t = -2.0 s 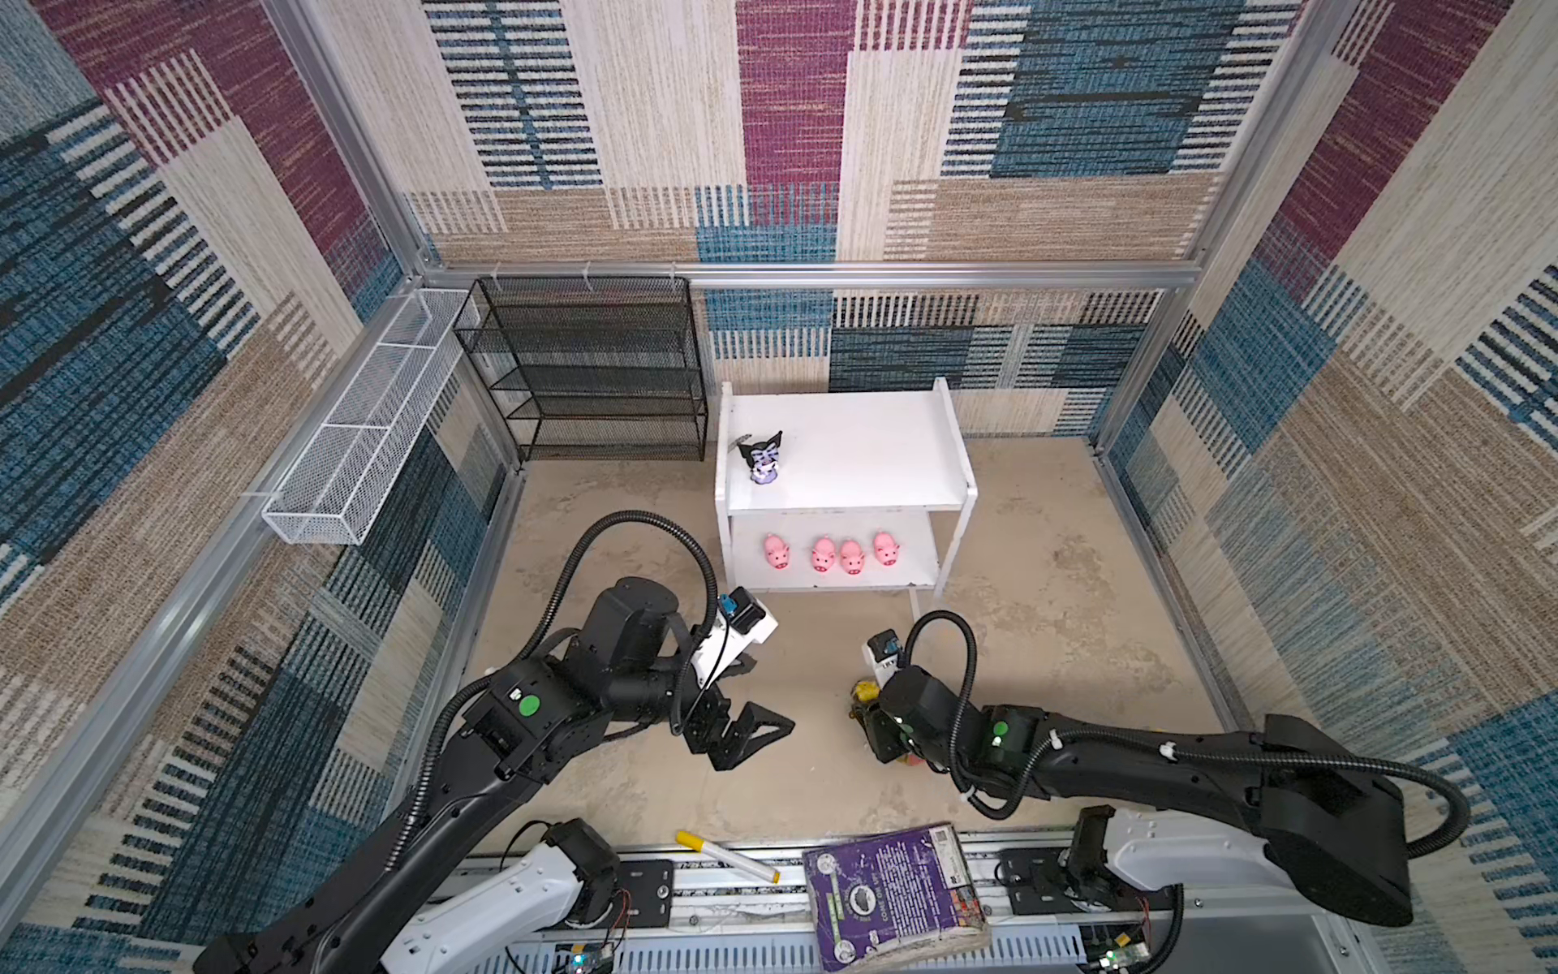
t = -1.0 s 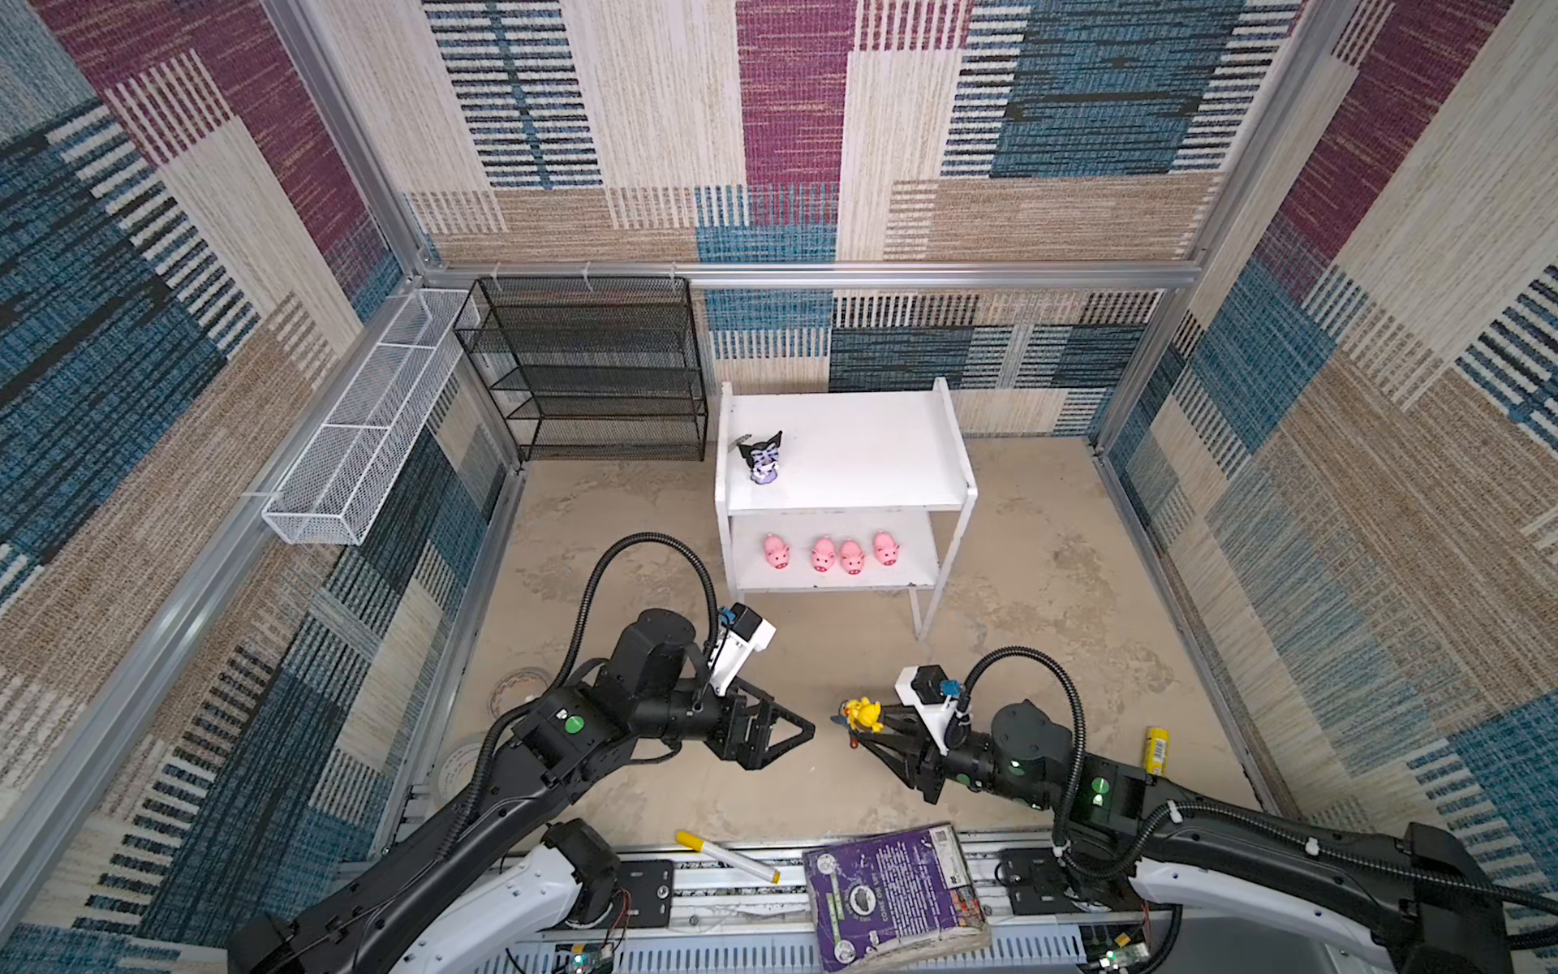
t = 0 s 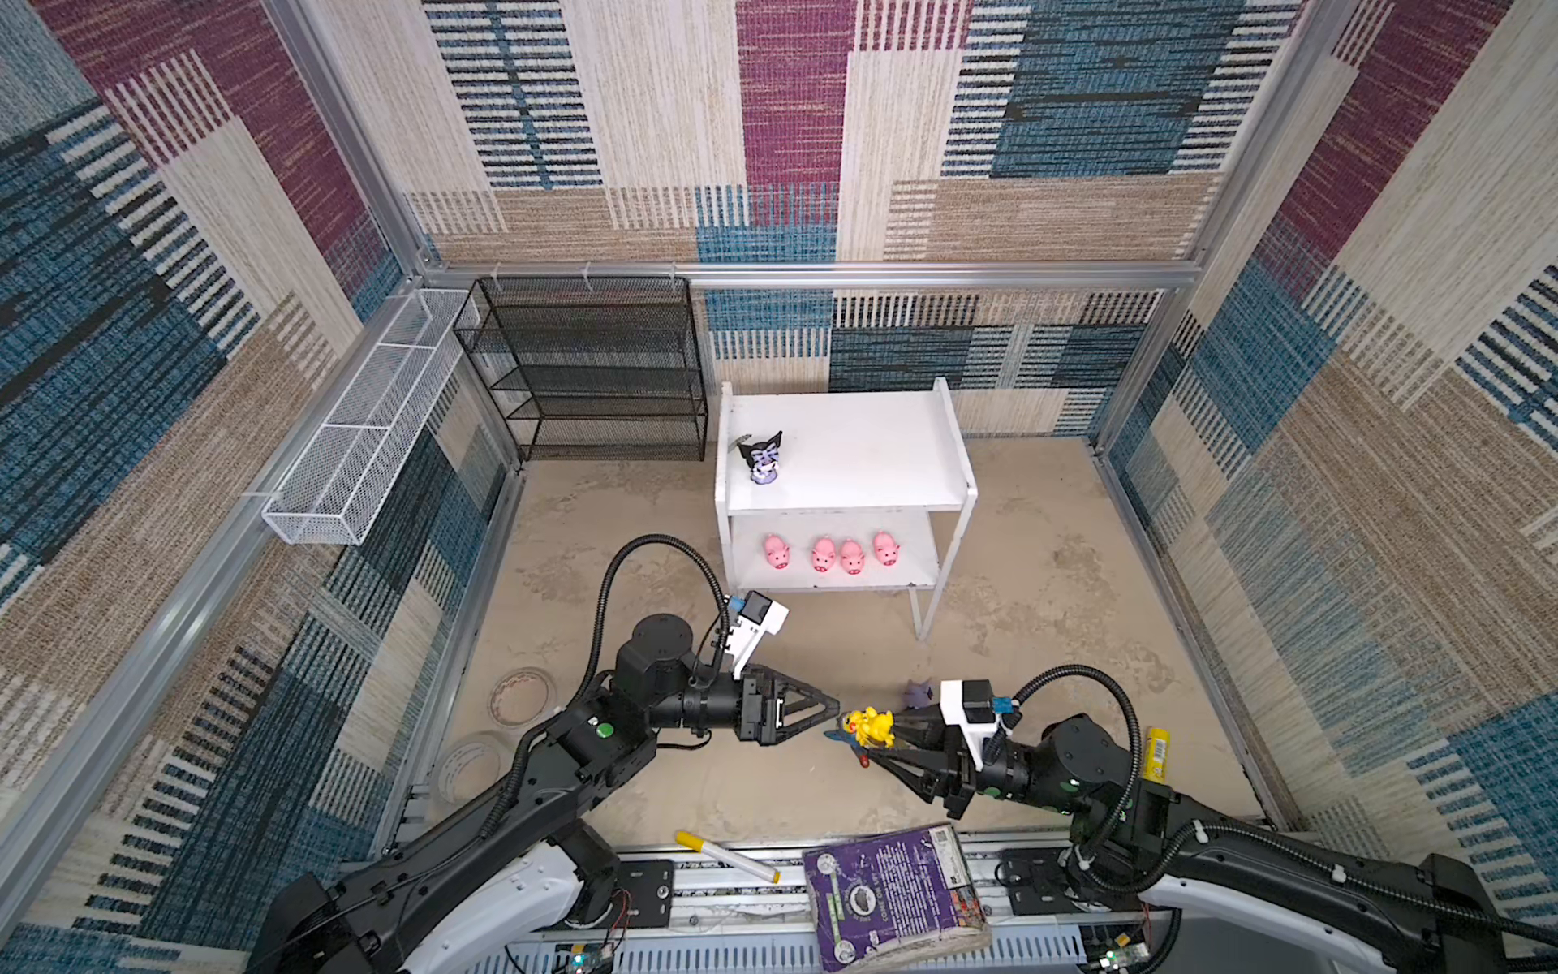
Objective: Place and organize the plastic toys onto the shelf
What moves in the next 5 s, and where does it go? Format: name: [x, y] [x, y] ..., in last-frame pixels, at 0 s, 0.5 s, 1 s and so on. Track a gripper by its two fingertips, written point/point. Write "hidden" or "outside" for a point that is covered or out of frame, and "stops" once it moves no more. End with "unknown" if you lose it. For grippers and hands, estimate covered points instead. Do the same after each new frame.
yellow figure with blue hood: [864, 730] [850, 738] [815, 767] [803, 777] [803, 777] [803, 777] [801, 779] hidden [794, 769] [796, 767] [809, 723]
robot's left gripper: [819, 697]/[837, 708] [835, 705]/[843, 715] [823, 702]/[836, 714] [773, 711]/[813, 721] [698, 703]/[748, 696] [684, 691]/[734, 681] [677, 690]/[726, 678] [676, 685]/[722, 672] [676, 684]/[722, 671] [679, 684]/[724, 669] [726, 674]/[755, 672]
robot's right gripper: [869, 753]/[873, 723] [864, 748]/[865, 715] [866, 751]/[871, 717] [826, 779]/[844, 743] [806, 782]/[833, 730] [800, 791]/[827, 737] [802, 804]/[829, 748] [787, 782]/[810, 733] [796, 793]/[812, 752] [803, 786]/[812, 763] [807, 745]/[818, 717]

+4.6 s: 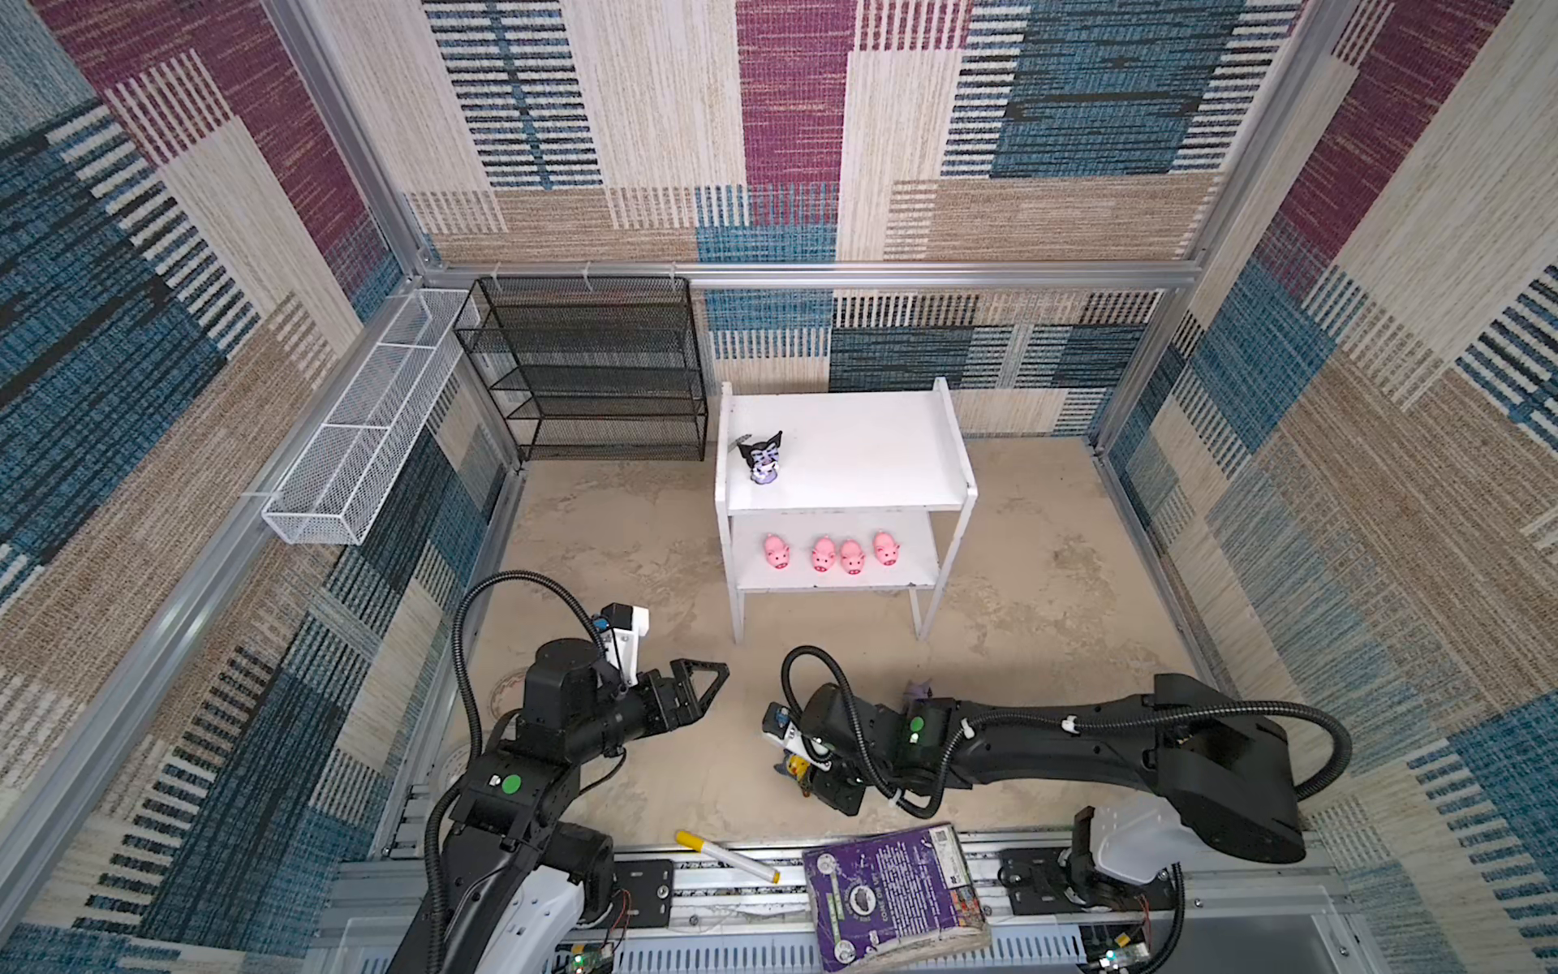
yellow figure with blue hood: [796, 767] [811, 716] [823, 692] [823, 694] [823, 693] [823, 688] [825, 681] [823, 668] [825, 660] [850, 615] hidden
robot's left gripper: [682, 684]/[726, 670] [732, 674]/[757, 674] [779, 690]/[801, 699] [804, 680]/[823, 686] [813, 678]/[830, 682] [814, 671]/[828, 675] [814, 667]/[828, 673] [816, 642]/[831, 653] [818, 639]/[832, 660] [840, 606]/[852, 635] [903, 500]/[913, 530]
robot's right gripper: [804, 785]/[814, 760] [810, 738]/[822, 710] [817, 709]/[830, 681] [813, 713]/[825, 683] [814, 706]/[829, 677] [814, 698]/[832, 671] [814, 696]/[831, 668] [809, 723]/[840, 670] [836, 729]/[871, 661] [841, 733]/[874, 663] [886, 739]/[920, 684]

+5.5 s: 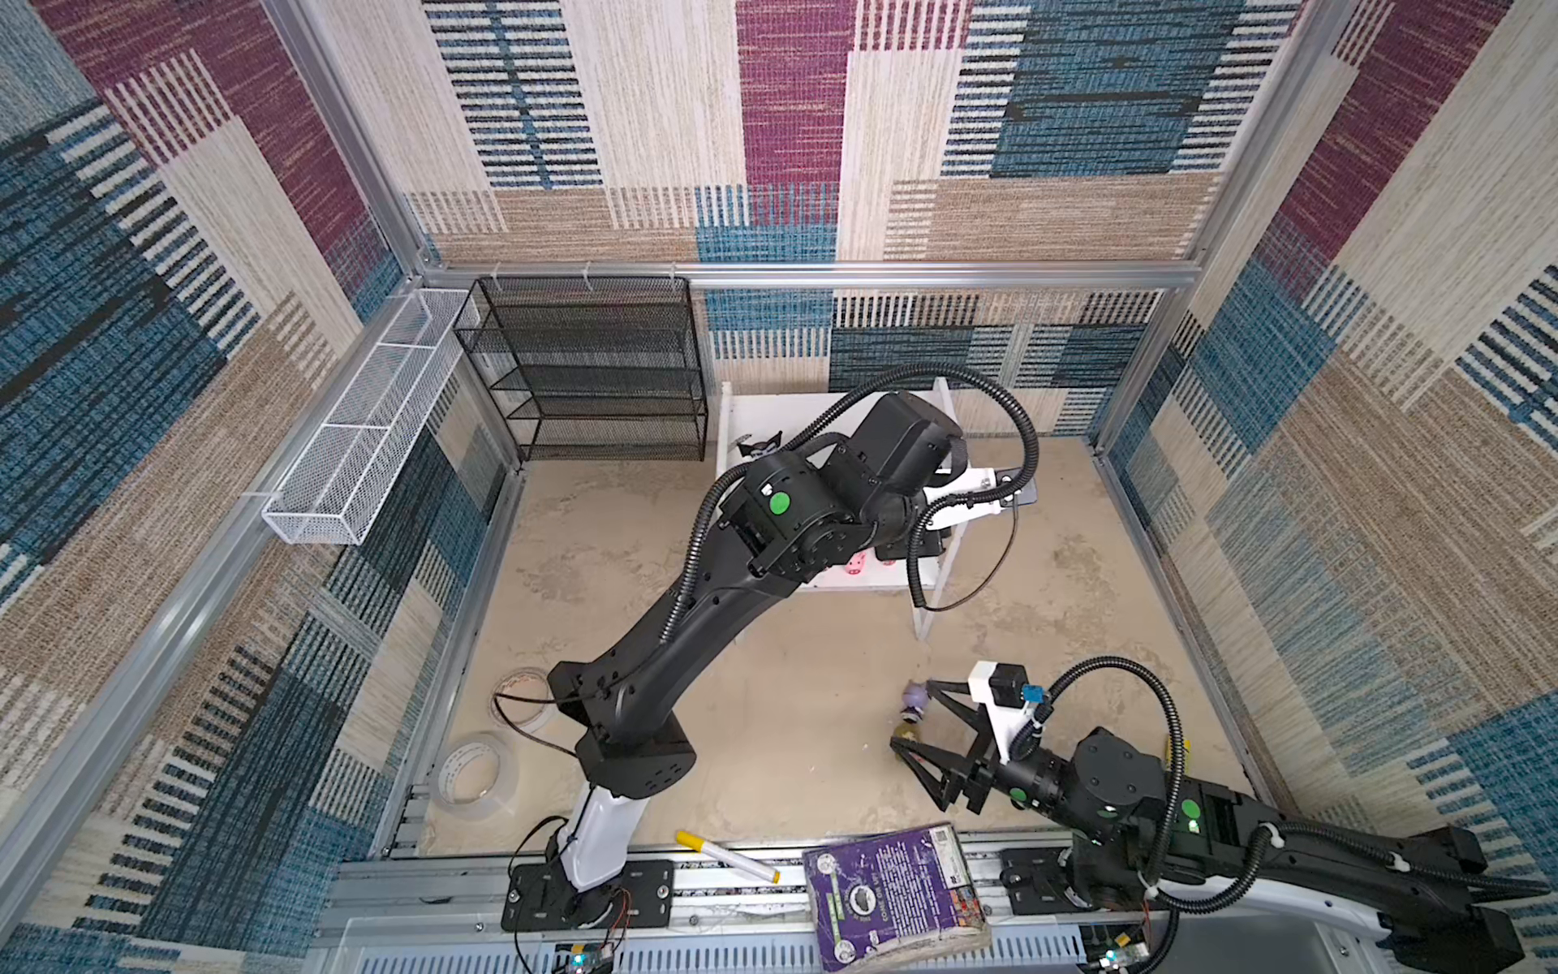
yellow figure with blue hood: hidden hidden hidden hidden hidden [879, 701] hidden [891, 694] [900, 691] [910, 687] [921, 675]
robot's left gripper: [935, 478]/[940, 508] [882, 574]/[884, 608] [857, 662]/[855, 700] [862, 671]/[860, 709] [867, 675]/[864, 713] [869, 675]/[866, 713] [849, 654]/[851, 739] [898, 666]/[900, 722] [913, 669]/[914, 720] [918, 676]/[919, 695] [934, 656]/[935, 683]
robot's right gripper: [891, 741]/[925, 689] [904, 691]/[946, 626] [842, 711]/[871, 644] [828, 711]/[840, 672] [826, 720]/[840, 670] [832, 709]/[843, 673] [849, 714]/[859, 672] [849, 718]/[858, 674] [857, 716]/[866, 673] [863, 710]/[872, 669] [874, 715]/[894, 642]

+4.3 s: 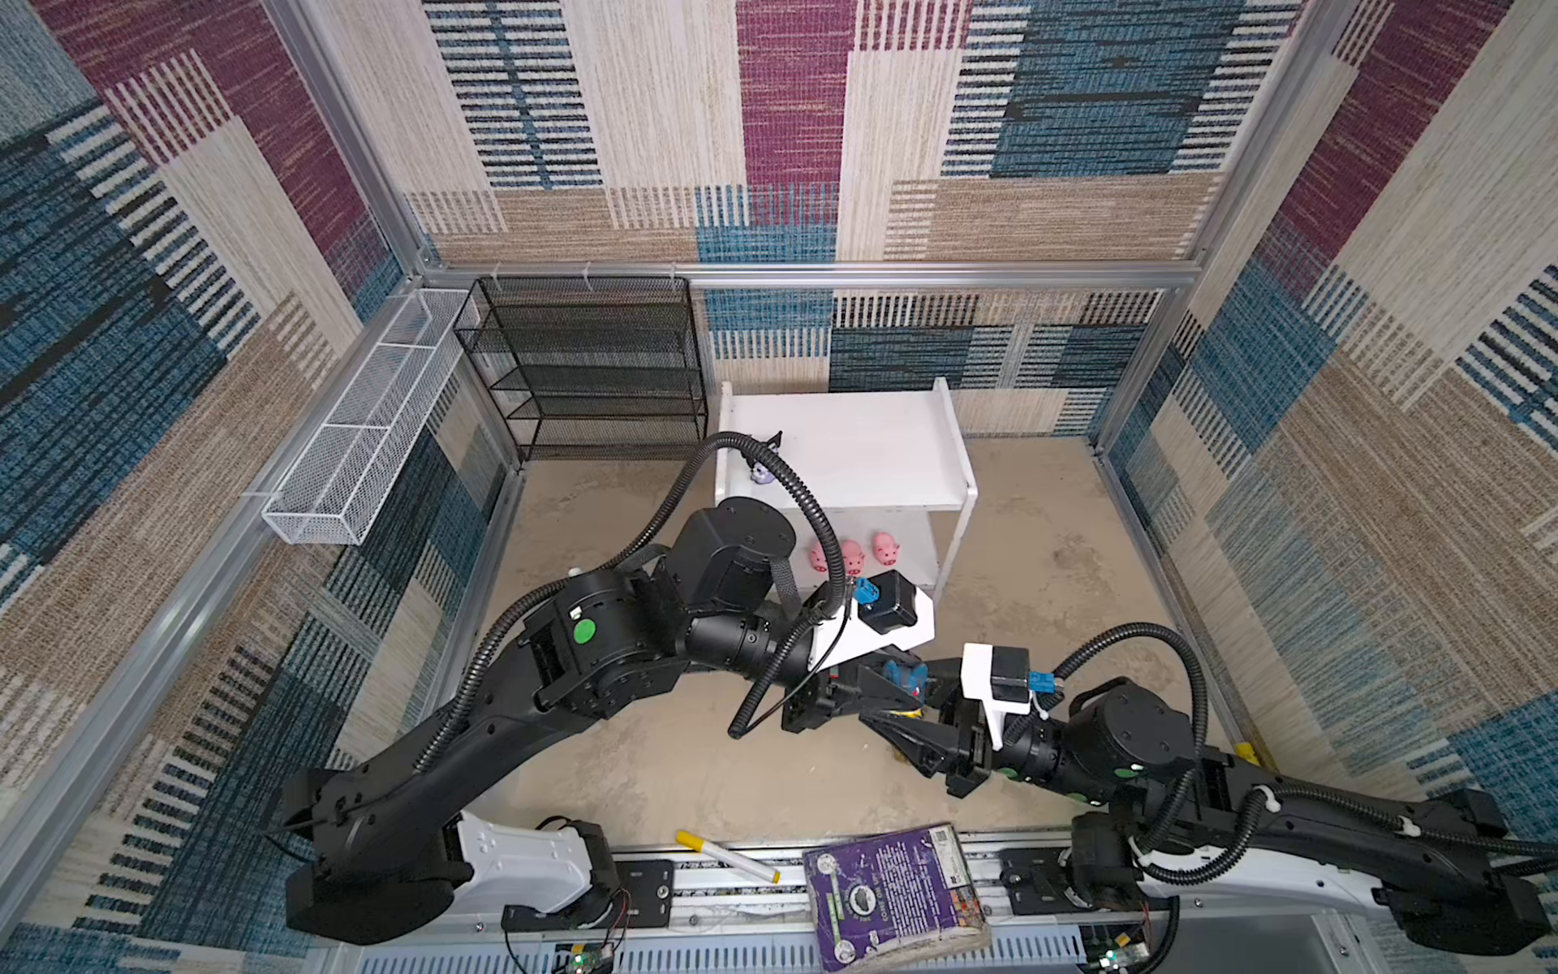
yellow figure with blue hood: [906, 689] [918, 683] [922, 655] [934, 572] [941, 491] [932, 458] stops
robot's left gripper: [916, 676]/[917, 703] [933, 659]/[933, 686] [935, 627]/[938, 654] [948, 543]/[953, 568] [954, 451]/[959, 473] [944, 437]/[950, 456] [946, 440]/[951, 459] [943, 427]/[955, 467] [939, 410]/[956, 471] [862, 458]/[894, 540] [769, 533]/[816, 614]
robot's right gripper: [861, 713]/[871, 671] [868, 709]/[883, 653] [883, 713]/[908, 637] [919, 703]/[953, 640] [926, 705]/[962, 649] [937, 704]/[972, 650] [941, 703]/[976, 650] [939, 704]/[975, 651] [931, 704]/[968, 652] [909, 684]/[966, 658] [895, 714]/[957, 717]

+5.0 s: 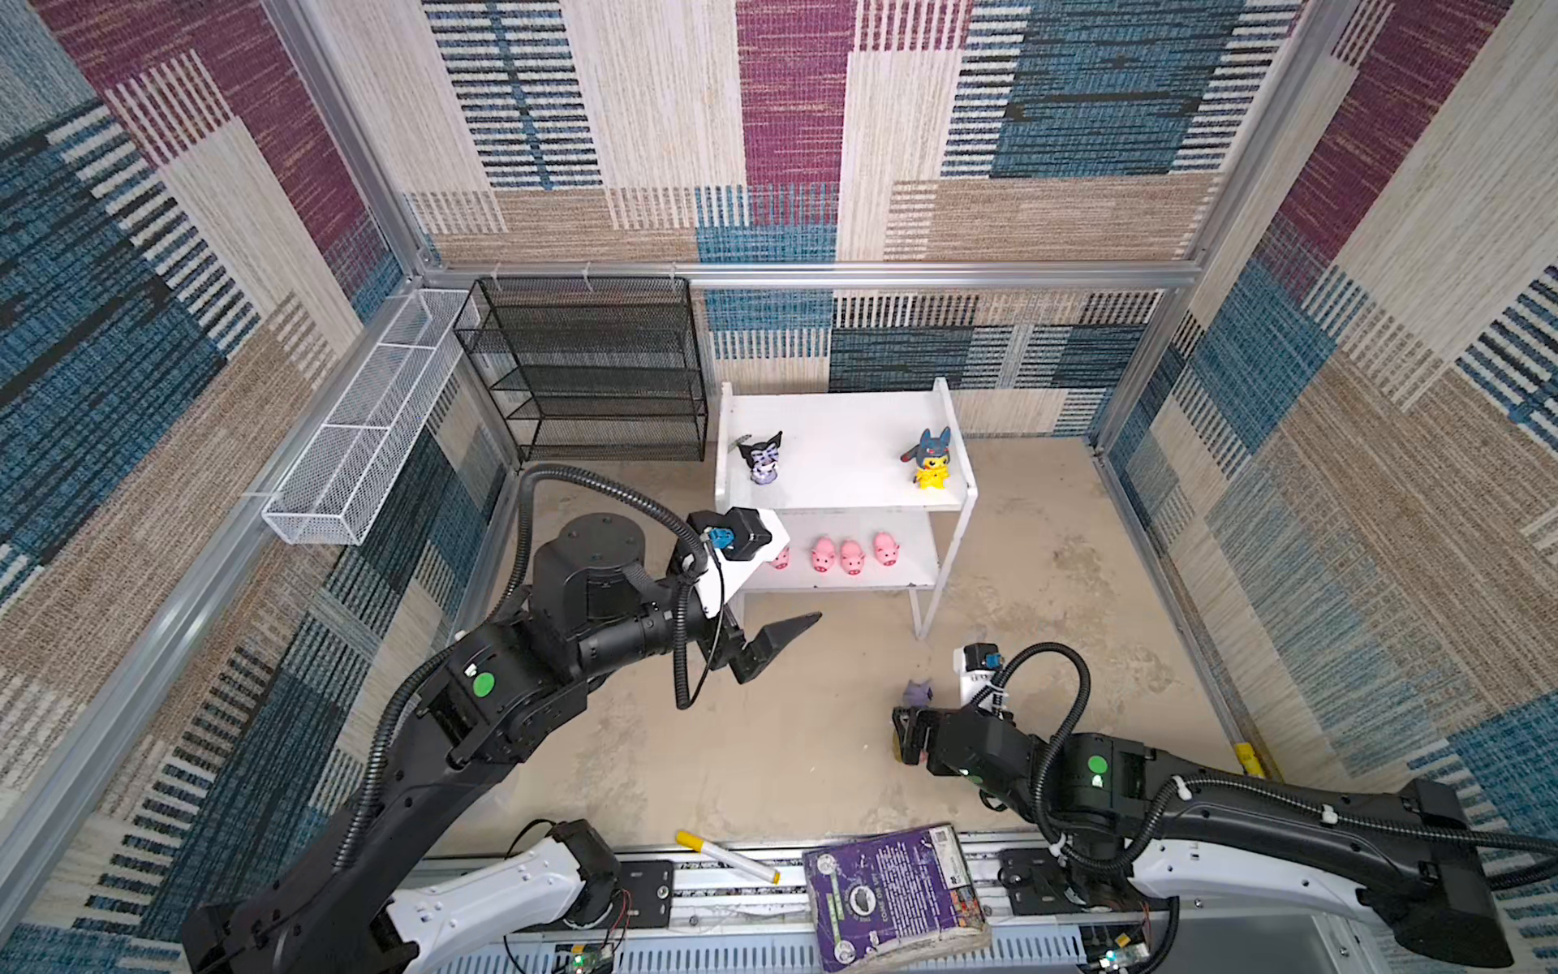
black and purple Kuromi figure: [762, 458] [762, 458] [762, 458] [762, 458] [762, 458] [762, 458] [762, 458] [774, 455] [829, 458] [869, 463] [879, 469]
robot's left gripper: [769, 533]/[817, 614] [734, 548]/[791, 616] [715, 460]/[783, 509] [740, 416]/[794, 454] [743, 433]/[786, 465] [754, 442]/[784, 465] [758, 446]/[782, 465] [770, 448]/[785, 461] [833, 450]/[846, 466] [871, 445]/[883, 463] [877, 459]/[890, 480]
robot's right gripper: [895, 714]/[957, 717] [880, 744]/[933, 742] [886, 753]/[924, 749] [887, 748]/[915, 744] [884, 743]/[910, 738] [880, 738]/[902, 733] [878, 728]/[892, 722] [876, 713]/[889, 705] [882, 716]/[893, 708] stops

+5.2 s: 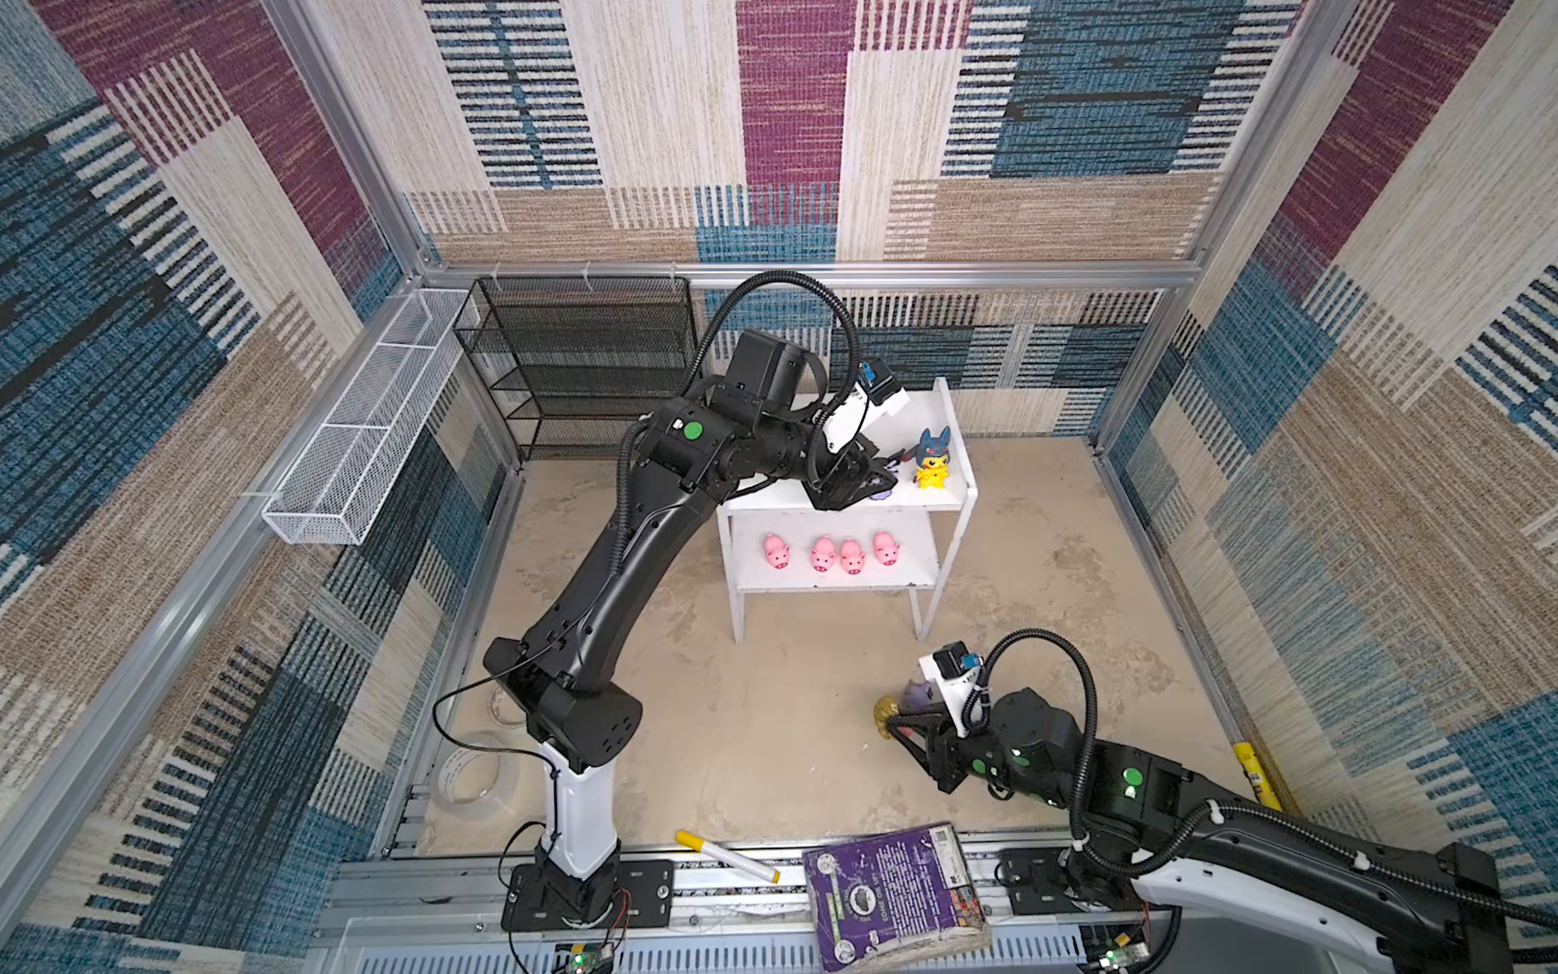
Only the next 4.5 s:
blonde doll in pink dress: [893, 716] [889, 714] [869, 699] [829, 700] [784, 711] [781, 708] [779, 705] [778, 694] [771, 648] [791, 556]
robot's left gripper: [876, 454]/[894, 484] [868, 433]/[902, 491] [781, 455]/[831, 517] [748, 622]/[792, 668] [766, 689]/[797, 712] [778, 693]/[799, 707] [780, 685]/[795, 695] [780, 682]/[792, 689] [773, 642]/[785, 655] [779, 525]/[794, 546]
robot's right gripper: [888, 725]/[899, 716] [886, 726]/[896, 717] [867, 709]/[876, 696] [830, 714]/[837, 693] [789, 729]/[797, 706] [778, 729]/[788, 707] [781, 723]/[793, 702] [779, 722]/[794, 697] [795, 743]/[839, 673] [855, 734]/[909, 679]

